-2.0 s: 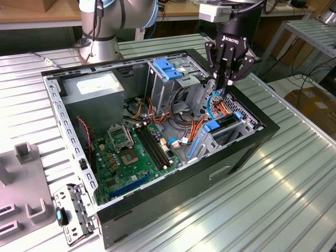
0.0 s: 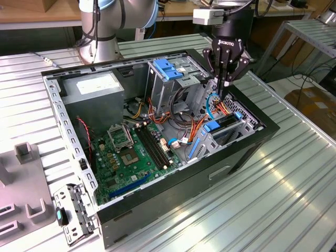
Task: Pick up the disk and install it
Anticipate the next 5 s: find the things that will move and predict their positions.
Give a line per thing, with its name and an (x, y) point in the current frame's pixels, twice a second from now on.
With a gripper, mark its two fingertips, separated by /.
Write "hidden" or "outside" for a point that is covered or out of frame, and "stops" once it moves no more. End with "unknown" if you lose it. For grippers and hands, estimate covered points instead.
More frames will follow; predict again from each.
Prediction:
gripper: (222, 93)/(224, 94) (223, 95)/(225, 96) (223, 98)/(225, 99) (226, 103)/(228, 104) (225, 106)/(227, 107) (222, 106)/(224, 107) (222, 107)/(224, 109) (222, 107)/(224, 109) (222, 107)/(224, 109) (223, 108)/(225, 109) (225, 111)/(227, 112)

